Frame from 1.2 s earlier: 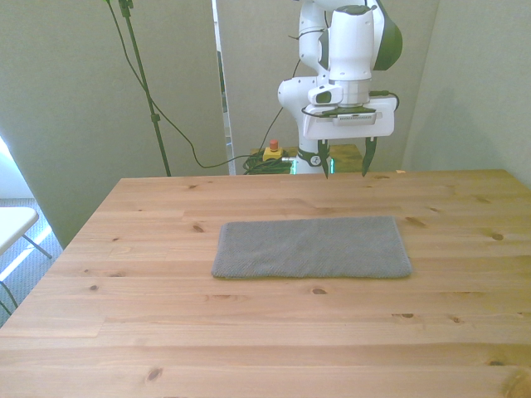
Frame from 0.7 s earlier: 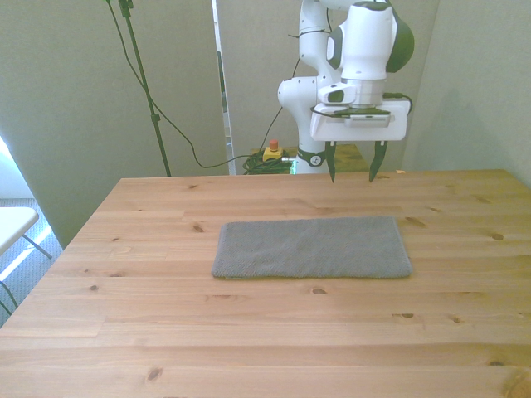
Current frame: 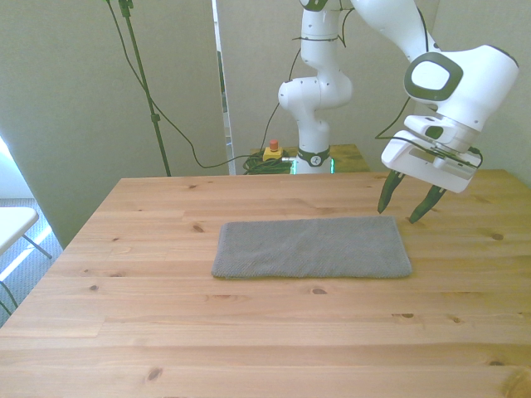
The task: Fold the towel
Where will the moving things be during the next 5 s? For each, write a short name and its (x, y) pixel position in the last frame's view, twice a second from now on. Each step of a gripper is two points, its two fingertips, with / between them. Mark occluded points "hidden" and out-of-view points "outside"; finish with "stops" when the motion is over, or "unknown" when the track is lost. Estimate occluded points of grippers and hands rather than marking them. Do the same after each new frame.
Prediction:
gray towel: (311, 248) (311, 248) (311, 248) (311, 248) (311, 248) (311, 247) (311, 247) (311, 246) (308, 244) (297, 239) (281, 233)
gripper: (382, 209)/(411, 218) (392, 211)/(415, 225) (397, 213)/(419, 228) (380, 218)/(402, 234) (362, 222)/(386, 240) (359, 227)/(385, 244) (367, 232)/(390, 247) (378, 239)/(390, 246) (375, 224)/(376, 224) (342, 198)/(342, 198) (306, 186)/(306, 186)

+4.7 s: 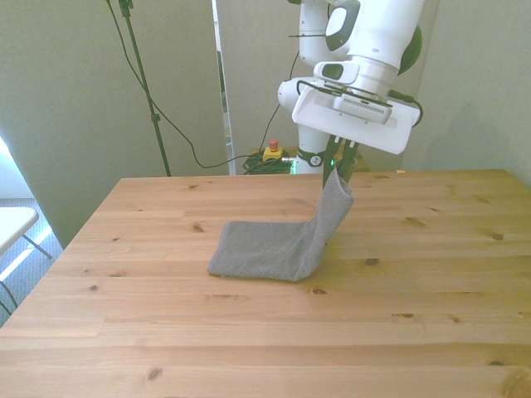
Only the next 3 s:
gray towel: (290, 235) (275, 232) (260, 232) (245, 233) (234, 234) (231, 239) (230, 245)
gripper: (327, 189)/(327, 189) (285, 186)/(285, 186) (255, 183)/(255, 183) (234, 187)/(234, 187) (214, 202)/(214, 202) (211, 196)/(212, 196) (222, 188)/(241, 191)

